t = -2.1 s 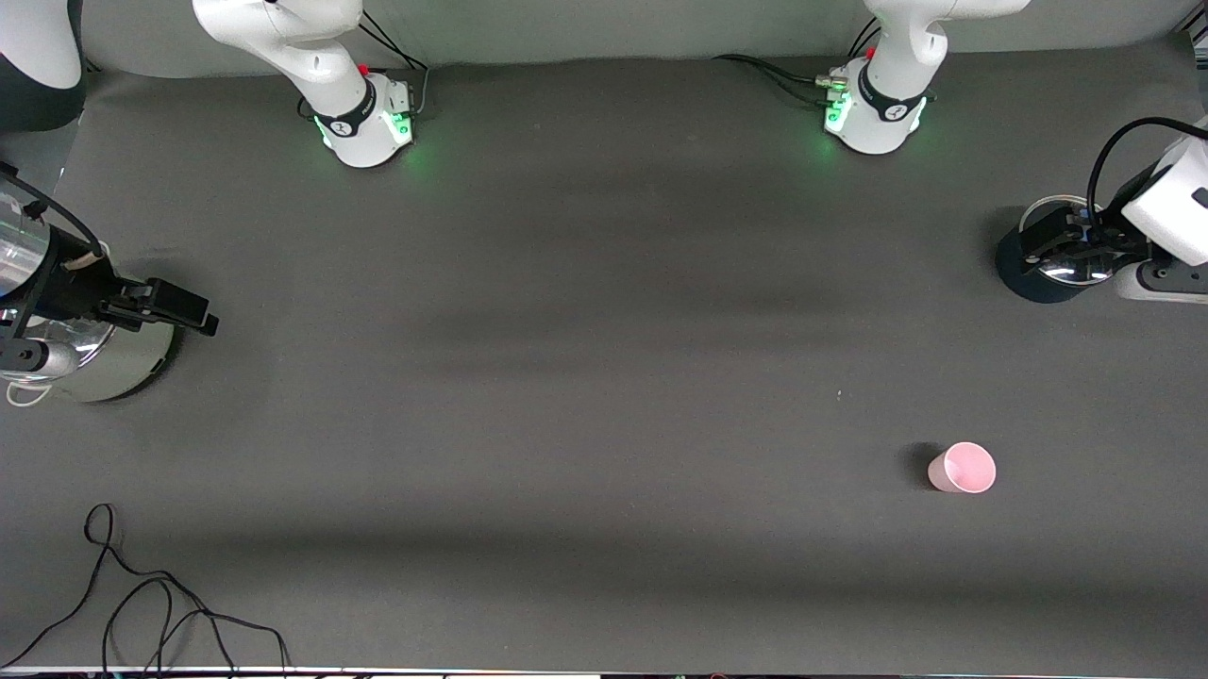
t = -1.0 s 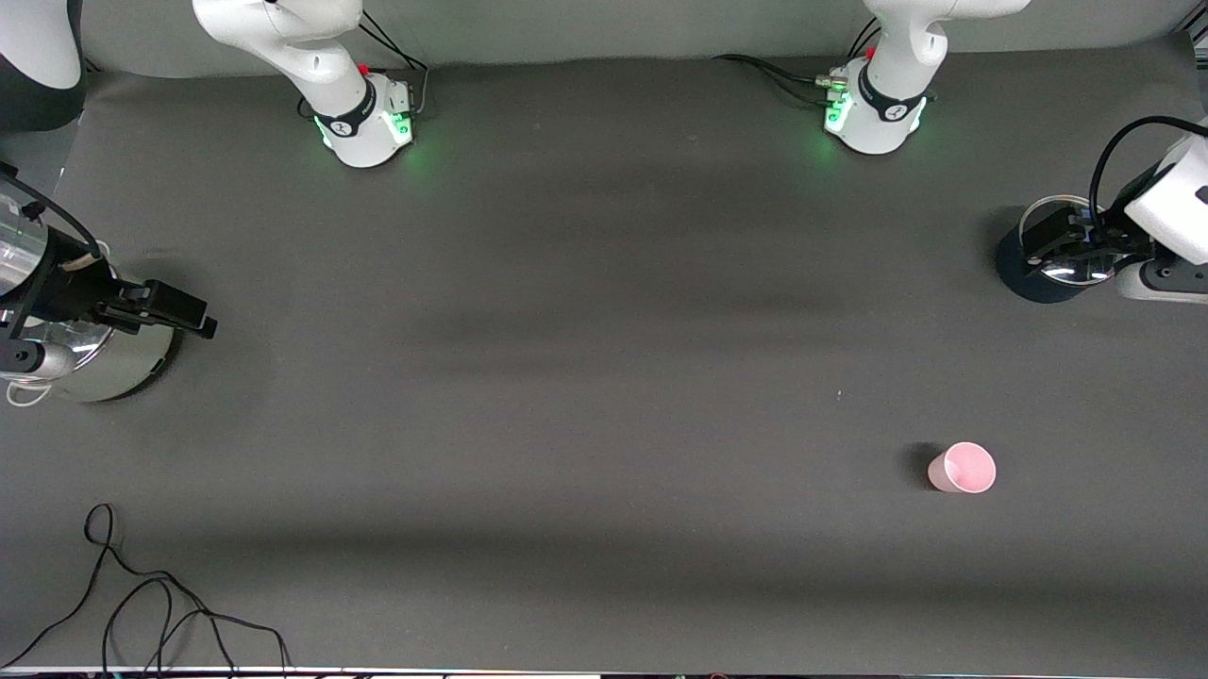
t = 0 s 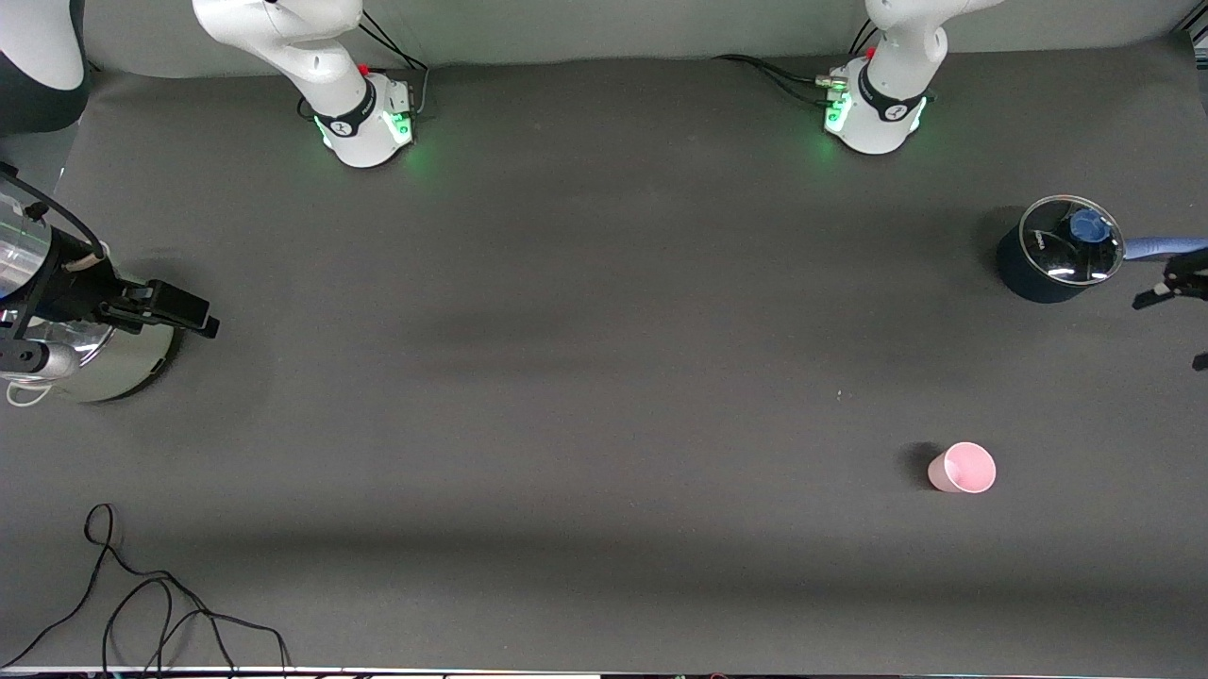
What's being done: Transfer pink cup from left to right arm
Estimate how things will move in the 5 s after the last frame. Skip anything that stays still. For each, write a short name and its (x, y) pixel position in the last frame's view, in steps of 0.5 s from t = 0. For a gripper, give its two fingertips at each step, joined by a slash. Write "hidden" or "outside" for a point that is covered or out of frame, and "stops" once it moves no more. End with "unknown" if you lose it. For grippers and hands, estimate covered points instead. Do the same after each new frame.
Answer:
robot's left gripper: (1137, 305)/(1193, 361) (1115, 362)/(1149, 421) (1033, 408)/(1058, 465) (996, 423)/(1022, 474) (978, 425)/(1006, 474) (969, 427)/(997, 475) (956, 438)/(985, 486) (937, 447)/(966, 496) (936, 455)/(962, 496) (947, 465)/(969, 500) (951, 471)/(976, 509)

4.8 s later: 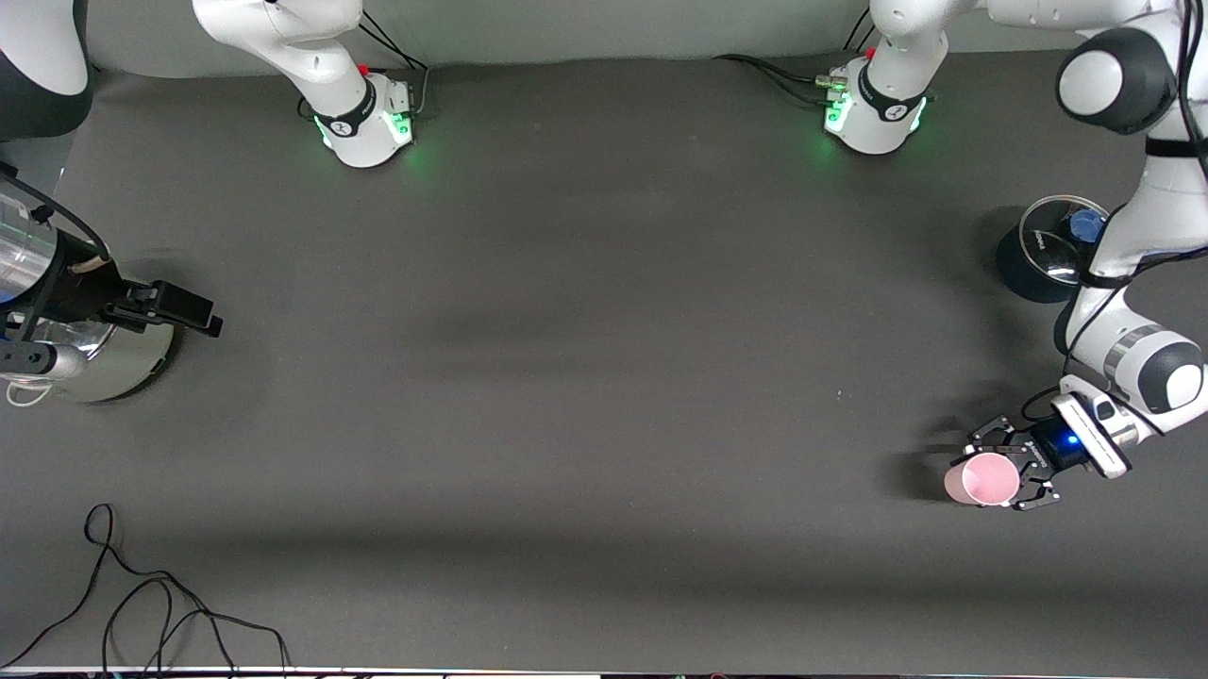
pink cup: (981, 479) (943, 462) (875, 419) (772, 363) (705, 328) (683, 312) (677, 310) (675, 308) (674, 309) (669, 306) (660, 315)
robot's left gripper: (955, 468)/(978, 506) (931, 462)/(958, 503) (843, 400)/(870, 442) (739, 349)/(767, 392) (672, 308)/(698, 351) (661, 302)/(689, 346) (653, 298)/(682, 341) stops
robot's right gripper: (149, 325)/(217, 329) (155, 327)/(223, 332) (168, 322)/(234, 329) (291, 286)/(342, 316) (423, 280)/(451, 328) (531, 261)/(564, 310) (590, 234)/(630, 279) (619, 253)/(663, 295) (626, 270)/(665, 309) (645, 293)/(655, 302) (643, 297)/(650, 303)

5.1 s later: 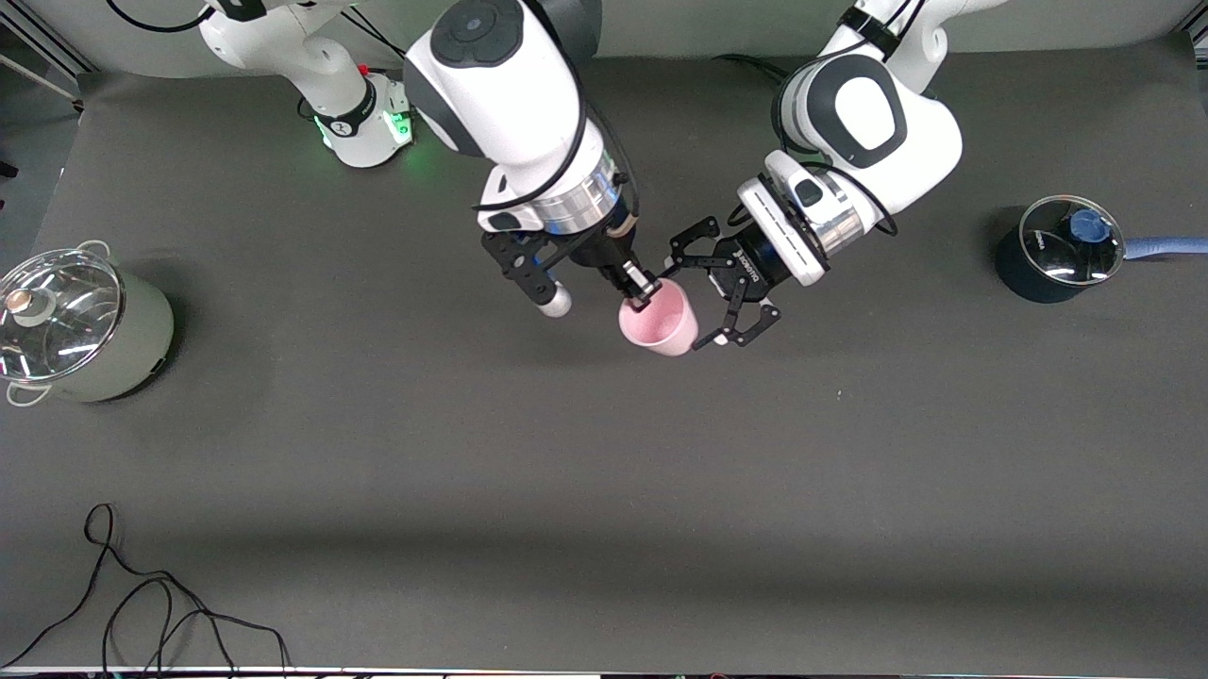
pink cup: (659, 317) (574, 328) (413, 341) (357, 359) (354, 380) (361, 391) (350, 399) stops
robot's left gripper: (652, 289)/(690, 346) (660, 293)/(702, 352) (728, 334)/(775, 390) (761, 337)/(803, 395) (820, 312)/(846, 373) (910, 266)/(928, 322) (957, 254)/(1002, 297) (990, 248)/(1057, 274) (1006, 255)/(1084, 263) (1034, 267)/(1114, 270) (1025, 272)/(1105, 279)
robot's right gripper: (638, 303)/(642, 306) (551, 318)/(554, 319) (382, 337)/(385, 338) (325, 356)/(328, 356) (332, 382)/(334, 382) (344, 390)/(346, 390) (332, 401)/(334, 402) (310, 402)/(342, 405) (268, 375)/(323, 377) (204, 319)/(268, 318) (168, 294)/(235, 292)

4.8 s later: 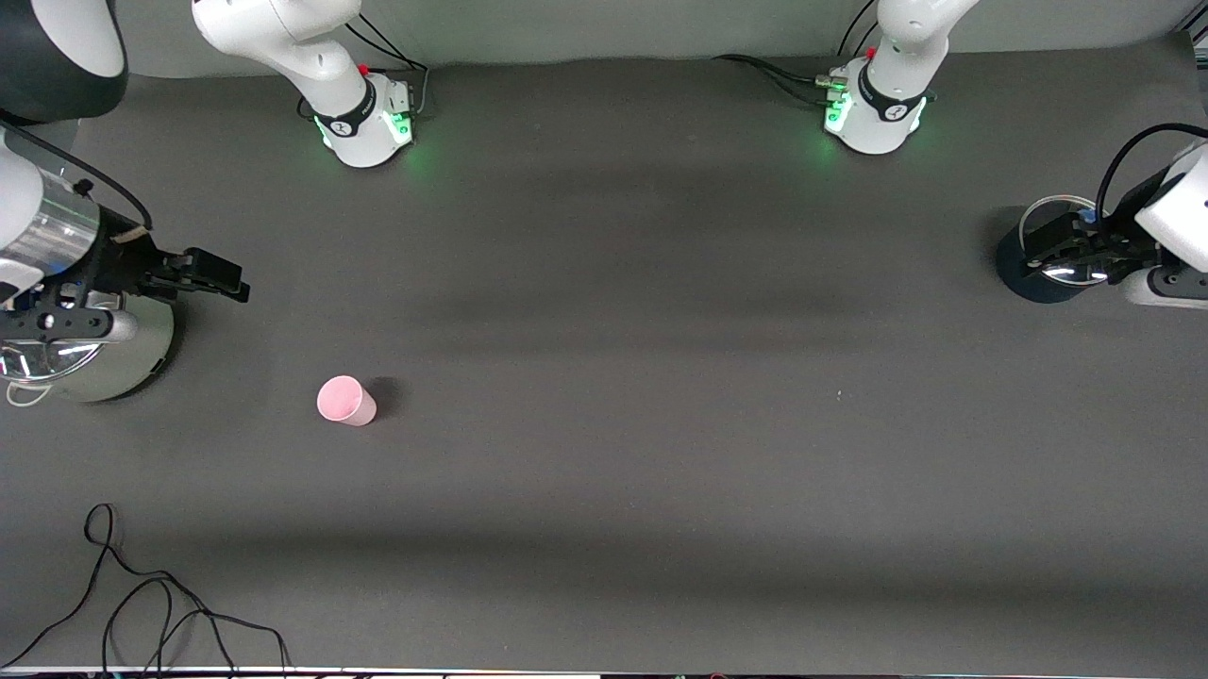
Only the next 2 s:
robot's right gripper: (177, 296)/(244, 295) (171, 290)/(238, 287) (153, 290)/(219, 290) (142, 298)/(210, 297) (119, 301)/(187, 301)

